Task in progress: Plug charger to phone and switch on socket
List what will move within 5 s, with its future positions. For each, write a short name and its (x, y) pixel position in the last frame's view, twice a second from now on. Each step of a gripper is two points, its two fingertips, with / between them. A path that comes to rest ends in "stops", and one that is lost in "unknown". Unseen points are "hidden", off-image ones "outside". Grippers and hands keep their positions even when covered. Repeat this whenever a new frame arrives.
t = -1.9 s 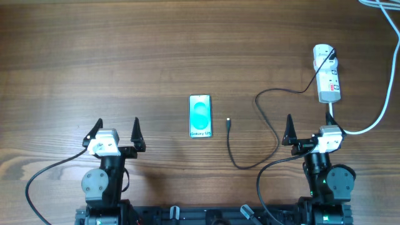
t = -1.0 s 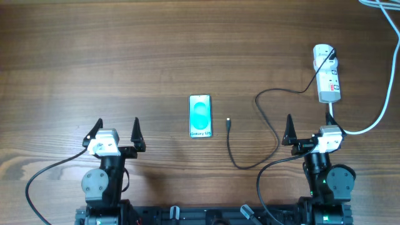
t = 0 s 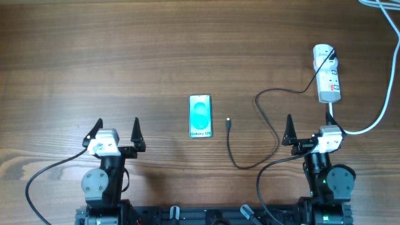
robot's left gripper: (102, 120)/(136, 119) (102, 120)/(136, 119) (130, 118)/(158, 127) (140, 116)/(163, 142) (131, 92)/(156, 92) (165, 100)/(188, 95) (182, 90)/(215, 86) (192, 100)/(223, 97) (190, 107)/(219, 101) (193, 114)/(222, 110) (192, 116)/(220, 113)

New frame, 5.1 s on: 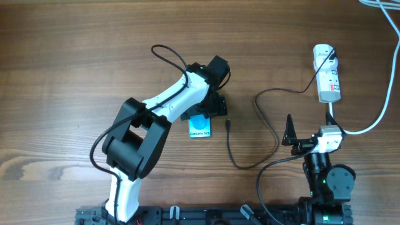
blue-screen Galaxy phone: (200, 116) (199, 116) (199, 116) (199, 116) (199, 116) (199, 116) (199, 116) (199, 116) (200, 116) (204, 116) (210, 115)
robot's left gripper: (191, 118)/(219, 115) (191, 117)/(219, 116) (195, 113)/(224, 112) (191, 111)/(219, 109) (187, 113)/(215, 112) (188, 115)/(216, 113) (188, 115)/(216, 113) (188, 115)/(216, 113) (191, 115)/(213, 113) (192, 115)/(213, 113) (200, 119)/(220, 113)

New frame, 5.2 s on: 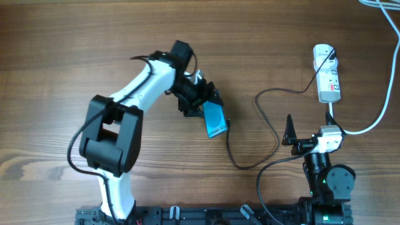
blue-screen Galaxy phone: (213, 114) (213, 94) (209, 86) (204, 81) (202, 81) (199, 78) (196, 76) (195, 76) (195, 76) hidden hidden
robot's left gripper: (207, 115)/(223, 104) (212, 97)/(217, 78) (211, 96)/(214, 75) (202, 87)/(203, 65) (200, 87)/(202, 64) (193, 83)/(193, 60) stops
robot's right gripper: (289, 115)/(325, 113) (289, 115)/(325, 113) (289, 115)/(325, 113) (291, 113)/(327, 110) (279, 138)/(295, 113) (269, 103)/(288, 89) (241, 122)/(237, 98) (225, 99)/(245, 95) (190, 96)/(226, 87) (188, 88)/(211, 84) (189, 82)/(206, 80)

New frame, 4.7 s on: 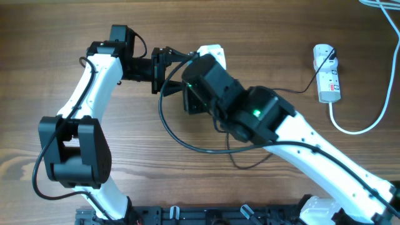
blue-screen Galaxy phone: hidden hidden hidden hidden hidden (223, 61) (233, 69) (254, 80) hidden hidden hidden
robot's left gripper: (193, 84)/(194, 61) (193, 84)/(194, 61) (193, 84)/(194, 61) (193, 84)/(194, 61) (193, 86)/(194, 52) stops
robot's right gripper: (185, 86)/(207, 82) (192, 81)/(204, 80) (192, 81)/(200, 80) (194, 78)/(197, 78) (198, 76)/(199, 76) (225, 65)/(226, 65) (236, 77)/(237, 78) (251, 83)/(252, 84) (238, 87)/(238, 88) (211, 73)/(211, 74) (200, 70)/(200, 71)

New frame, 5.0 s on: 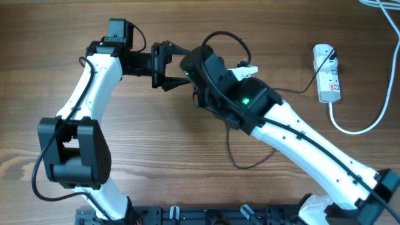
blue-screen Galaxy phone: hidden hidden hidden hidden hidden hidden hidden hidden (177, 75) (169, 81) (164, 84)
robot's left gripper: (193, 80)/(194, 54) (192, 79)/(194, 58) (193, 79)/(195, 59) (194, 77)/(196, 64) (194, 77)/(196, 64) (194, 77)/(196, 64) (194, 72)/(195, 68) (193, 72)/(193, 71) (182, 75)/(182, 75) (169, 80)/(169, 80) (163, 83)/(163, 82)
robot's right gripper: (200, 70)/(200, 71) (199, 70)/(199, 71) (196, 72)/(196, 73) (193, 74)/(193, 75) (191, 72)/(192, 73) (192, 70)/(192, 71) (192, 70)/(192, 71) (195, 48)/(204, 81) (256, 53)/(287, 75) (235, 102)/(262, 105) (226, 121)/(243, 123)

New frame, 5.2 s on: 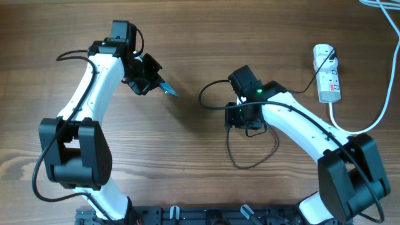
blue-screen Galaxy phone: (163, 86) (163, 86) (163, 86) (163, 86) (163, 86) (163, 86) (171, 76) (187, 53) (205, 55) (211, 64) (211, 67)
black charger cable: (267, 121) (267, 121) (267, 121) (267, 121) (267, 121) (267, 121) (266, 121) (262, 117) (256, 120) (254, 116) (254, 115)
robot's left gripper: (163, 83)/(163, 83) (162, 83)/(163, 83) (162, 82)/(163, 82) (162, 82)/(163, 82) (162, 82)/(163, 82) (162, 82)/(163, 82) (168, 79)/(168, 79) (194, 52)/(195, 52) (210, 59)/(210, 59) (214, 67)/(214, 67) (215, 71)/(215, 71)
robot's right gripper: (227, 122)/(242, 124) (224, 130)/(239, 130) (228, 129)/(236, 130) (227, 130)/(235, 130) (228, 130)/(234, 130) (229, 131)/(231, 131) (227, 130)/(227, 130) (217, 120)/(218, 120) (211, 130)/(211, 130) (208, 122)/(208, 122) (209, 118)/(209, 118)

